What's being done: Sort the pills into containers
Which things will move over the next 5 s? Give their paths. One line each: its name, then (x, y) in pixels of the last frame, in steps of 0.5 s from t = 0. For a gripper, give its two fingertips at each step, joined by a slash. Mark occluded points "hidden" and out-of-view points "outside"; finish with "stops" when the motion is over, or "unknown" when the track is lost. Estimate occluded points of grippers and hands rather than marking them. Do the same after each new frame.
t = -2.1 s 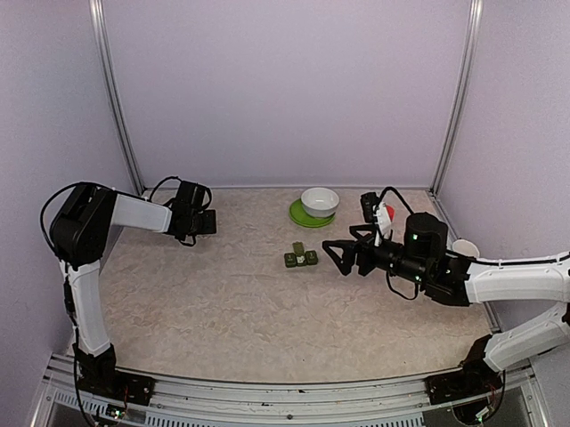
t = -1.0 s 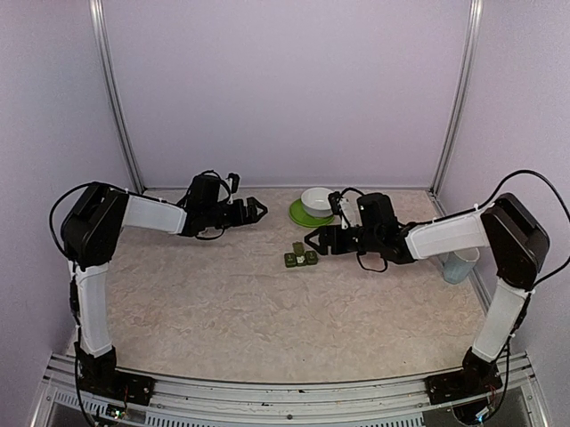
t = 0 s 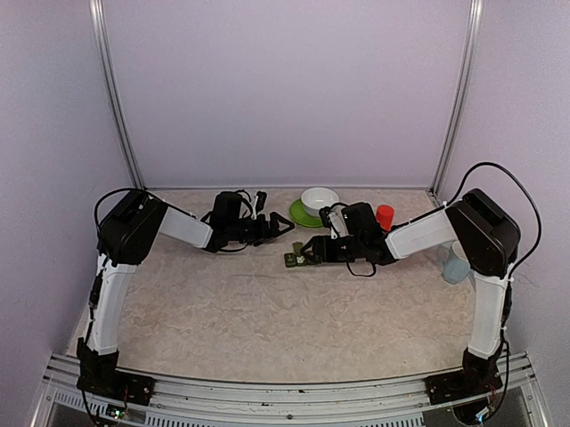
robot's left gripper: (276, 234)/(293, 227) (280, 234)/(295, 225) (288, 238)/(301, 229) (292, 241)/(304, 233) (290, 244)/(302, 236) (290, 245)/(301, 236) (291, 247)/(300, 238) (291, 247)/(300, 239) (289, 243)/(299, 236) (290, 241)/(299, 235) (294, 253)/(305, 248)

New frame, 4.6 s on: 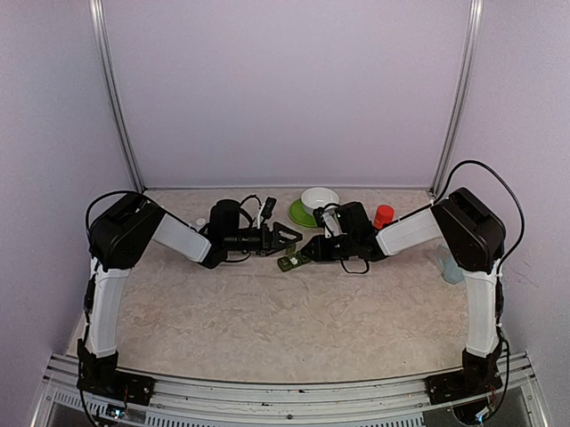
robot's left gripper: (292, 244)/(301, 238) (294, 254)/(305, 249) (297, 256)/(309, 252) (297, 261)/(308, 257) (297, 262)/(308, 258) (296, 261)/(308, 257) (288, 258)/(301, 253) (273, 243)/(290, 242) (269, 249)/(288, 261) (277, 256)/(290, 271) (282, 260)/(290, 270)
robot's right gripper: (304, 252)/(309, 252) (304, 252)/(309, 252) (304, 252)/(309, 252) (303, 252)/(309, 252) (303, 252)/(309, 252) (303, 252)/(309, 252) (303, 252)/(309, 252) (296, 240)/(314, 240) (297, 245)/(315, 245) (301, 247)/(320, 247) (306, 250)/(325, 251)

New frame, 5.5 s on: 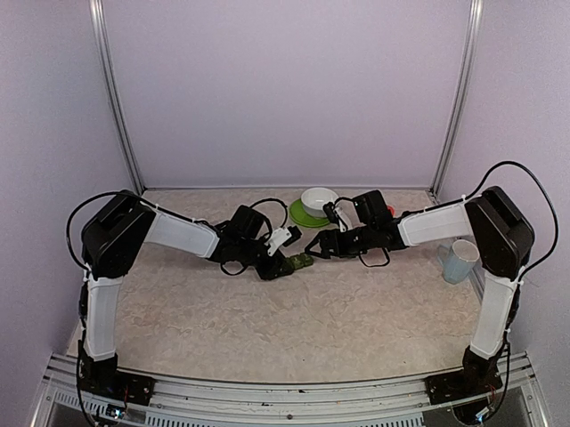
green pill organizer: (297, 262) (301, 261) (303, 260) (304, 261) stops
robot's left gripper: (285, 263)/(291, 272) (290, 260)/(296, 271) (294, 259)/(299, 271) (295, 258)/(300, 271) (294, 259)/(299, 272) (293, 254)/(302, 275) (287, 253)/(299, 287) (293, 254)/(301, 280) (297, 257)/(301, 273) stops
robot's right gripper: (307, 250)/(325, 251) (305, 256)/(321, 259) (305, 256)/(314, 262) stops

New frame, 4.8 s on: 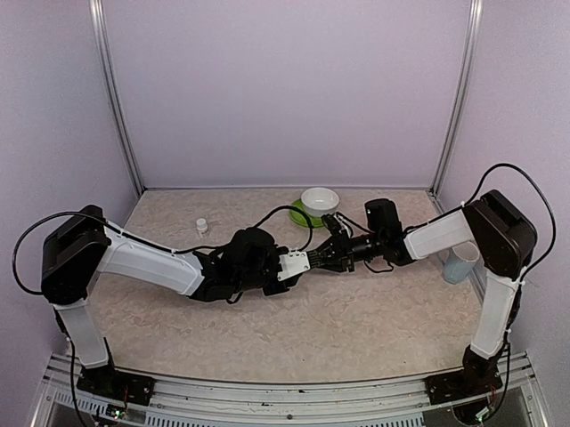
green pill organizer: (308, 262) (308, 262) (308, 262) (308, 262) (308, 261) (306, 261) (305, 261) (303, 260) (303, 261) (299, 264) (296, 268)
robot's left gripper: (295, 257)/(299, 274) (293, 254)/(299, 276) (293, 259)/(297, 275) (292, 253)/(299, 276) (293, 254)/(300, 275) (287, 246)/(297, 272) (285, 235)/(297, 261) (273, 219)/(290, 242) (274, 222)/(290, 244) (258, 206)/(281, 225) (235, 202)/(265, 212)

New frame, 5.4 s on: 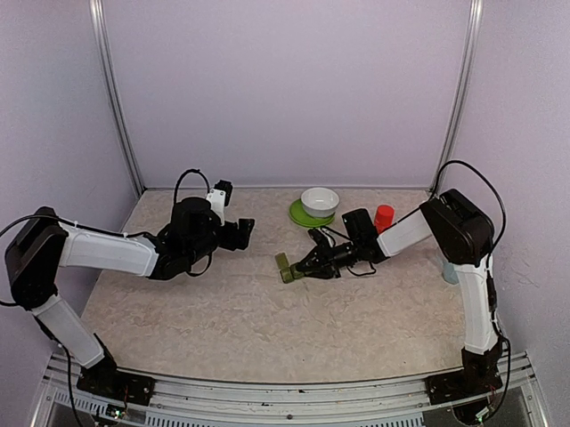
robot's left gripper: (222, 215)/(252, 222) (221, 216)/(251, 222) (222, 217)/(252, 223) (222, 219)/(254, 225) (222, 219)/(254, 224) (219, 222)/(252, 227) (215, 221)/(248, 225) (214, 222)/(247, 226) (215, 223)/(248, 226) (209, 217)/(243, 219) (190, 219)/(224, 219)
robot's right gripper: (297, 269)/(300, 273) (293, 262)/(303, 271) (304, 254)/(325, 259) (313, 267)/(338, 261) (318, 283)/(345, 269) (307, 266)/(335, 253) (294, 256)/(320, 240) (309, 242)/(337, 226) (355, 225)/(387, 222) (364, 229)/(393, 231) (363, 218)/(380, 219)

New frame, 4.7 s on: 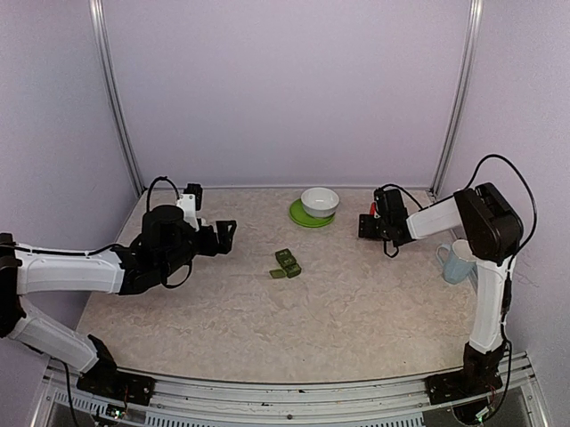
red pill bottle: (377, 221) (373, 217) (364, 215) (354, 213) (328, 232) (295, 259) (268, 284) (250, 310) (246, 311) stops
robot's left gripper: (201, 222)/(235, 224) (178, 213)/(213, 209) (171, 213)/(206, 209) (163, 205)/(197, 200) (169, 223)/(202, 220) (166, 225)/(198, 221) (162, 229)/(193, 225) (166, 232)/(199, 231) (176, 227)/(209, 226) (176, 224)/(209, 223) (176, 222)/(210, 221)
robot's right gripper: (361, 224)/(384, 226) (365, 217)/(380, 217) (356, 218)/(371, 218) (344, 211)/(359, 210) (337, 230)/(352, 226) (298, 257)/(309, 245) (259, 300)/(265, 284) (244, 323)/(248, 305) (239, 330)/(244, 305) (235, 331)/(244, 297) (246, 309)/(260, 272)

